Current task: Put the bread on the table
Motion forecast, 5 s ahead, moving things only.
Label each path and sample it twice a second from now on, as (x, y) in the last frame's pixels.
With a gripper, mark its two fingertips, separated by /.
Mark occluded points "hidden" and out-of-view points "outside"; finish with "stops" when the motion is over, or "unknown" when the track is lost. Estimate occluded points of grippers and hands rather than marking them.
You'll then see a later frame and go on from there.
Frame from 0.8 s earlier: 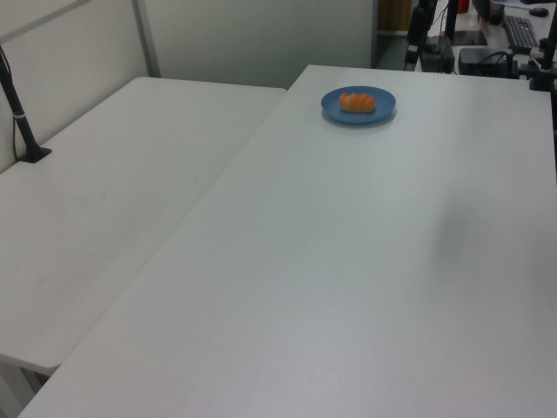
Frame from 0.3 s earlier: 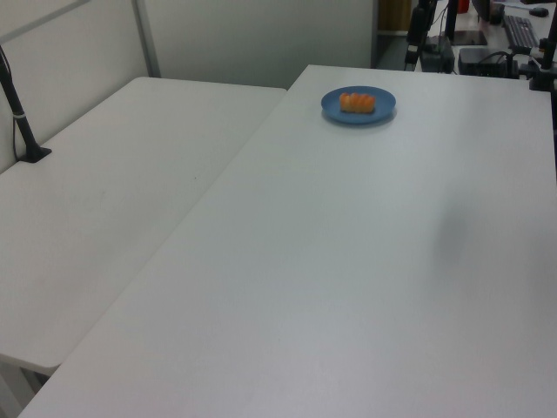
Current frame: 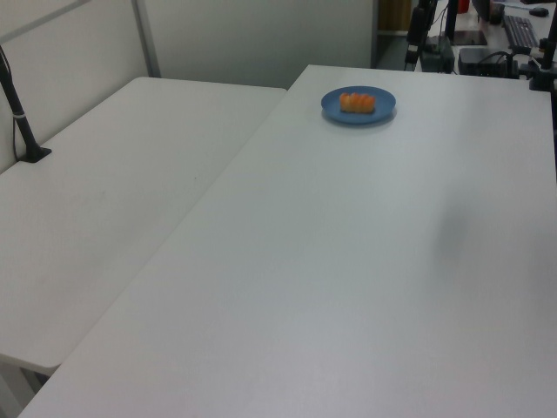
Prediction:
orange bread loaf: (358, 103) (358, 103) (358, 103) (358, 103) (358, 103) (358, 103) (357, 103) (355, 96) (346, 77) (338, 88) (340, 130)
gripper: (418, 50)/(410, 63) (421, 52)/(421, 66) (409, 62)/(406, 77) (391, 59)/(380, 75) (375, 70)/(361, 85) (366, 87)/(349, 101) (361, 94)/(354, 101) (356, 95)/(354, 97) (346, 68)/(345, 69) (338, 83)/(337, 85) (339, 132)/(338, 133)

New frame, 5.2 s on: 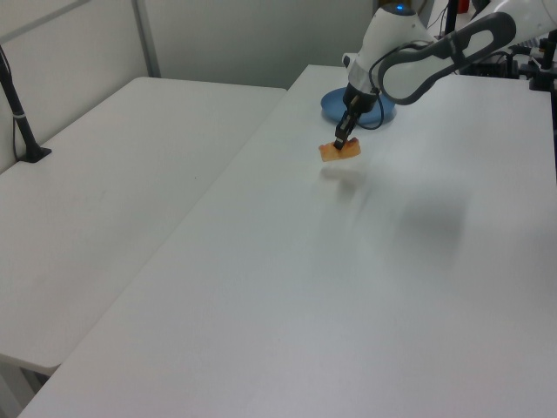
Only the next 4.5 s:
orange bread loaf: (340, 150) (323, 159) (314, 177) stops
gripper: (339, 145)/(338, 146) (323, 154)/(321, 155) (314, 171)/(312, 172) (317, 171)/(310, 178) (330, 156)/(315, 173) (371, 103)/(354, 121) (434, 65)/(417, 79) (432, 65)/(415, 79) (410, 66)/(401, 81) unknown

